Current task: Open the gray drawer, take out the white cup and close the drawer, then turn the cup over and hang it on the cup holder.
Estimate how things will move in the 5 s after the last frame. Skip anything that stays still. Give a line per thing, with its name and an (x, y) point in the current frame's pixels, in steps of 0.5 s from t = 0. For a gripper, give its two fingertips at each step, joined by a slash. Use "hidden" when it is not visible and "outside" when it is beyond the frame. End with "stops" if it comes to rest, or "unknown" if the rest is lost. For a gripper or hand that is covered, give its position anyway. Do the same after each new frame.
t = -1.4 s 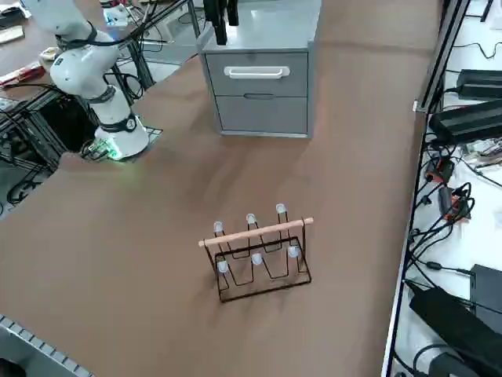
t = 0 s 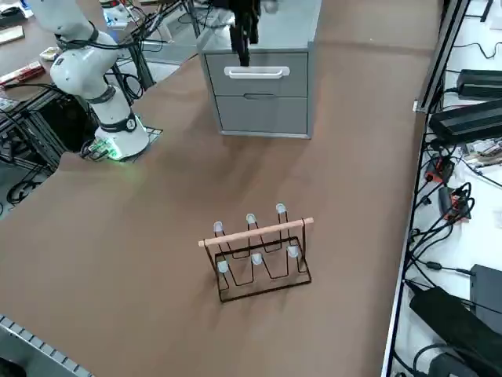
gray drawer with white handle: (256, 74) (256, 74) (256, 74) (256, 74) (256, 74) (256, 75) (254, 81) (251, 86) (249, 91) (246, 97) (246, 98)
gripper: (246, 66)/(255, 44) (251, 78)/(260, 55) (256, 88)/(267, 64) (260, 89)/(270, 65) (261, 95)/(269, 71) (259, 98)/(266, 74) (255, 107)/(260, 82) (243, 127)/(247, 101) (235, 137)/(238, 110) (231, 146)/(233, 119) (231, 139)/(232, 111)

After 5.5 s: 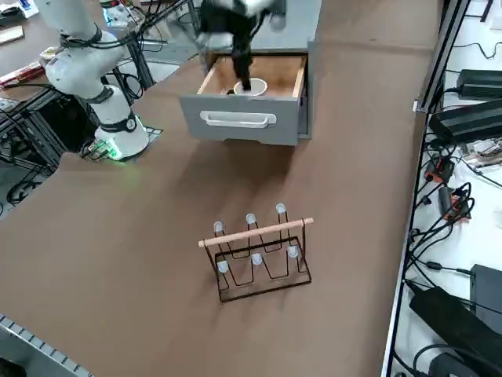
white cup with black handle: (250, 95) (250, 95) (250, 95) (250, 95) (250, 95) (250, 92) (247, 81) (245, 70) (228, 75) (208, 84) (199, 135)
gripper: (248, 89)/(250, 62) (267, 60)/(267, 38) (259, 79)/(259, 57) (252, 89)/(252, 68) (251, 94)/(252, 74) (253, 101)/(254, 84) (252, 91)/(252, 88) (247, 62)/(248, 60) (236, 48)/(236, 46) (209, 76)/(209, 74) (188, 134)/(188, 132)

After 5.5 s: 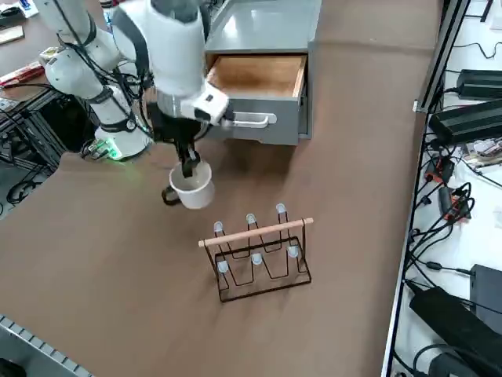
gray drawer with white handle: (245, 99) (245, 99) (245, 99) (245, 99) (245, 99) (245, 99) (245, 99) (245, 99) (248, 92) (251, 86) (253, 81)
white cup with black handle: (191, 185) (195, 206) (190, 211) (185, 217) (181, 221) stops
gripper: (186, 174)/(186, 172) (187, 197)/(186, 195) (171, 214)/(170, 213) (171, 216)/(170, 215) (174, 220)/(164, 209) (172, 208)/(157, 189) (195, 163)/(184, 147) (219, 147)/(216, 142) (245, 134)/(245, 133) (260, 111)/(260, 111) (267, 91)/(267, 91)

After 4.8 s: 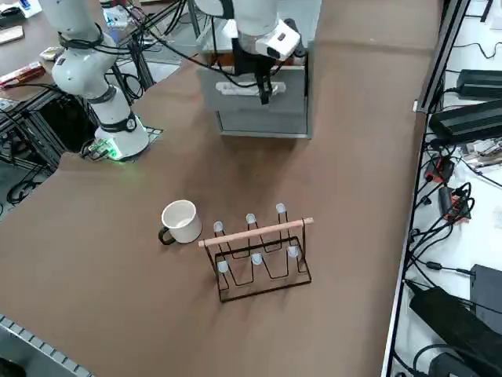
gripper: (264, 99)/(264, 99) (269, 85)/(269, 85) (270, 87)/(269, 86) (258, 88)/(258, 86) (203, 147)/(200, 142) (168, 206)/(155, 187) (164, 230)/(145, 209) (169, 234)/(150, 216) (173, 237)/(155, 219) (175, 240)/(158, 222) (177, 243)/(161, 225)

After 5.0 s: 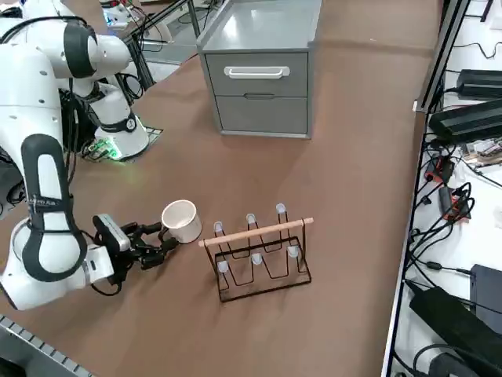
white cup with black handle: (181, 221) (181, 220) (180, 219) (177, 210) (172, 194) (167, 178) (176, 160) (199, 140) (222, 125) (244, 115) (236, 123)
gripper: (177, 243)/(161, 225) (176, 241)/(165, 229) (174, 237)/(170, 232) (160, 230)/(155, 226) (136, 210)/(131, 205) (143, 188)/(137, 182) (165, 157)/(159, 151) (195, 124)/(190, 119) (221, 110)/(217, 106) (239, 101)/(236, 98) (239, 105)/(235, 103)

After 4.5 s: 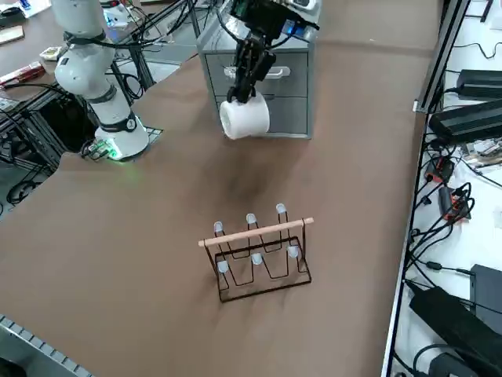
white cup with black handle: (244, 115) (236, 123) (229, 132) (219, 140) (216, 148) (223, 156) (227, 170) (232, 185) (236, 193) (239, 199) (242, 204)
gripper: (239, 101)/(236, 98) (239, 105)/(235, 103) (231, 114)/(226, 113) (221, 120)/(216, 119) (219, 127)/(213, 126) (230, 133)/(223, 132) (235, 155)/(227, 154) (239, 166)/(231, 165) (243, 169)/(235, 169) (246, 176)/(238, 176) (249, 183)/(241, 183)

